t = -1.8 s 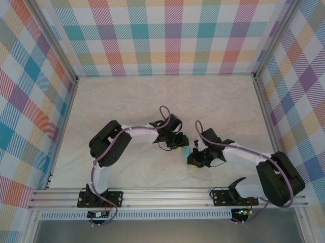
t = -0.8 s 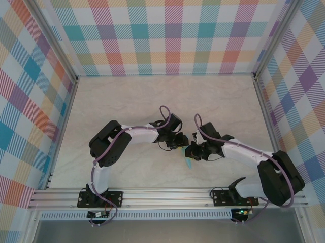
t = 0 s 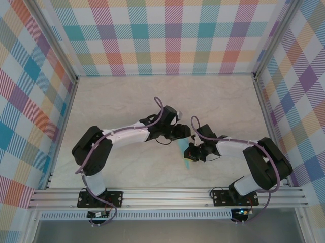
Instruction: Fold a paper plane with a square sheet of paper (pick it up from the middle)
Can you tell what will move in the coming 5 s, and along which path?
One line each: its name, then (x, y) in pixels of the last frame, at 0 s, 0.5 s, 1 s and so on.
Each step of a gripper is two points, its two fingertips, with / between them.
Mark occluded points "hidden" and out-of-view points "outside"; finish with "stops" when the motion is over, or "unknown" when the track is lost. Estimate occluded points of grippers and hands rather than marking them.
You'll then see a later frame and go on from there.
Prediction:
light blue paper plane: (185, 149) (184, 149) (183, 148) (181, 148) (179, 147) (175, 147) stops
robot's left gripper: (183, 136)/(190, 135) (180, 142)/(185, 140) (180, 141)/(185, 140) (180, 135)/(184, 133) (166, 123)/(171, 121) (163, 131)/(168, 130) (172, 142)/(176, 141) stops
robot's right gripper: (184, 158)/(184, 158) (183, 158)/(183, 158) (183, 158)/(183, 158) (182, 158)/(182, 158) (181, 158)/(181, 158) (177, 158)/(178, 158) (178, 158)/(178, 158) (178, 157)/(178, 157) (174, 154)/(174, 154) (173, 156)/(173, 156) (178, 163)/(179, 163)

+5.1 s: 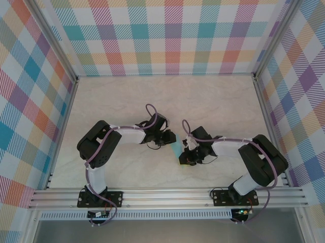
robot's left gripper: (173, 142)/(175, 141) (173, 142)/(175, 141) (173, 142)/(176, 141) (173, 142)/(175, 141) (173, 142)/(175, 141) (173, 141)/(175, 141) (172, 141)/(176, 140) (172, 135)/(177, 134) (170, 135)/(174, 134) stops
robot's right gripper: (179, 164)/(180, 165) (180, 159)/(182, 159) (176, 158)/(177, 158) (175, 159)/(177, 159) (175, 158)/(177, 159) (175, 157)/(176, 157) (175, 157)/(176, 157) (178, 158)/(179, 158) stops

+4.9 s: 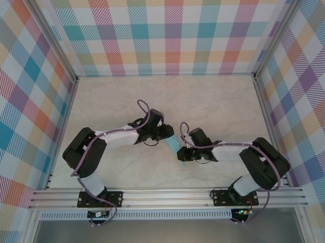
robot's left gripper: (168, 135)/(173, 133) (170, 139)/(174, 138) (171, 140)/(175, 139) (166, 135)/(170, 134) (162, 130)/(167, 129) (173, 142)/(176, 141) (174, 145)/(177, 145) (174, 145)/(177, 145) (174, 145)/(177, 145) (174, 145)/(176, 145) (169, 143)/(175, 142)
robot's right gripper: (178, 157)/(178, 157) (178, 157)/(179, 157) (178, 157)/(178, 157) (178, 158)/(178, 158) (178, 157)/(178, 157) (178, 157)/(178, 157) (178, 157)/(179, 158) (177, 158)/(179, 158) (180, 164)/(182, 165) (187, 172)/(190, 173) (189, 156)/(195, 158)

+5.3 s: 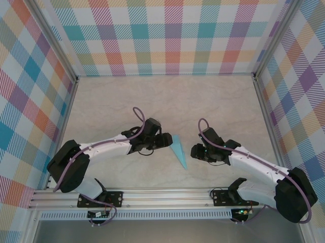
robot's left gripper: (160, 144)/(170, 141) (162, 144)/(177, 141) (167, 145)/(183, 143) (168, 147)/(174, 147) (165, 148)/(167, 148) (168, 142)/(183, 139) (166, 147)/(168, 146) (166, 147)/(166, 147) (166, 147)/(166, 147) (166, 147)/(166, 147) (162, 146)/(165, 146)
robot's right gripper: (193, 154)/(200, 155) (194, 154)/(204, 157) (196, 156)/(206, 160) (191, 156)/(201, 159) (182, 152)/(192, 155) (189, 150)/(199, 153) (184, 154)/(194, 156) (176, 152)/(186, 153) (173, 154)/(181, 154) (174, 156)/(178, 156) (176, 154)/(176, 154)

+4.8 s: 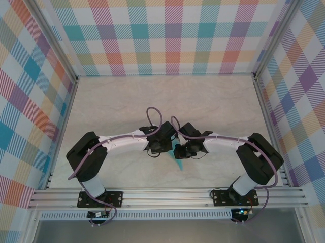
light blue paper plane: (176, 151) (181, 142) (180, 141) (179, 140) (179, 140) (178, 140) stops
robot's left gripper: (165, 147)/(165, 147) (152, 145)/(158, 143) (141, 148)/(148, 145) (137, 150)/(143, 147) (137, 150)/(144, 147) (137, 150)/(144, 147) (137, 150)/(144, 147) (135, 149)/(143, 146) (125, 143)/(137, 140) (107, 140)/(125, 134) (94, 142)/(113, 134)
robot's right gripper: (175, 156)/(176, 156) (183, 146)/(183, 146) (180, 144)/(180, 144) (178, 145)/(180, 145) (179, 145)/(180, 145) (178, 146)/(179, 146) (177, 145)/(179, 145) (174, 145)/(179, 145) (179, 129)/(191, 130) (213, 126)/(233, 129) (219, 127)/(237, 128)

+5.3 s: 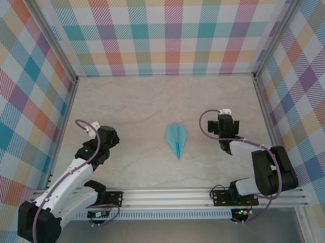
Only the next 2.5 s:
robot's left gripper: (92, 142)/(110, 133) (91, 140)/(109, 132) (91, 131)/(109, 125) (96, 125)/(114, 121) (105, 122)/(121, 121) (105, 121)/(121, 120)
robot's right gripper: (213, 122)/(231, 122) (215, 117)/(231, 117) (217, 116)/(234, 117) stops

